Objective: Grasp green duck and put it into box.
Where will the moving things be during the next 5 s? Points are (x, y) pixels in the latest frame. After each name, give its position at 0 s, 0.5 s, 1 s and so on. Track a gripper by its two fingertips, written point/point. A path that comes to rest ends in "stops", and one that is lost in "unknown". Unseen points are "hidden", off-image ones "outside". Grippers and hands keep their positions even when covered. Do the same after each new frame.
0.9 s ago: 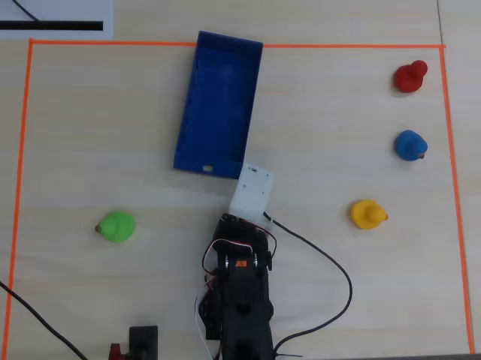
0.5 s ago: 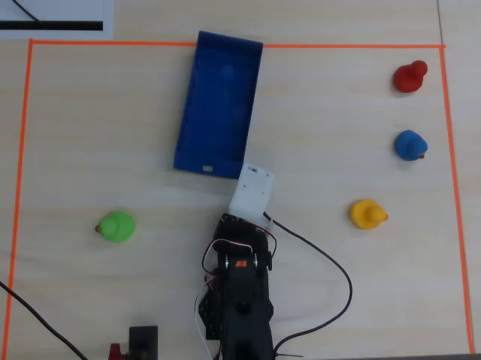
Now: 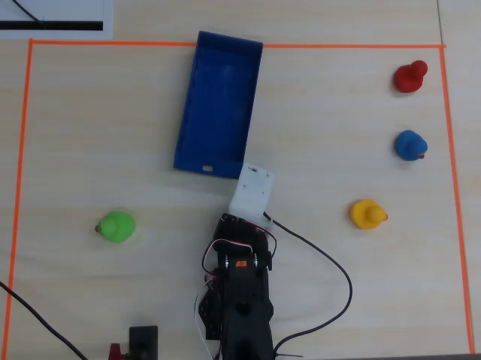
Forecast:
gripper: (238, 222)/(238, 222) (238, 222)/(238, 222) (238, 222)/(238, 222) (238, 222)/(238, 222) (240, 208)/(237, 206) (238, 197)/(198, 175) (172, 209)/(126, 194) (131, 224)/(84, 219) (122, 223)/(75, 218) (126, 228)/(82, 222) (127, 231)/(92, 226)

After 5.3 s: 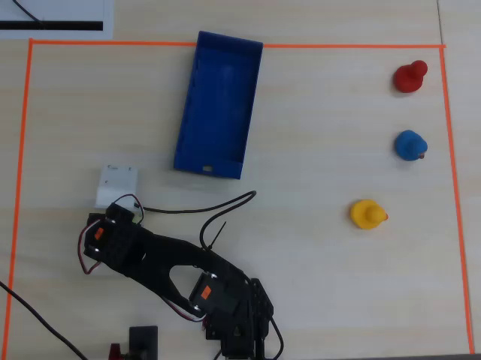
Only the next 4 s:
green rubber duck: hidden (165, 139) (201, 111) (221, 97) (230, 92) stops
gripper: (125, 231)/(117, 229) (160, 150)/(153, 146) (207, 106)/(202, 101) (217, 116)/(197, 97) (224, 116)/(224, 116) (236, 157)/(236, 157) (237, 182)/(237, 182) (236, 208)/(236, 208) (236, 222)/(234, 221)

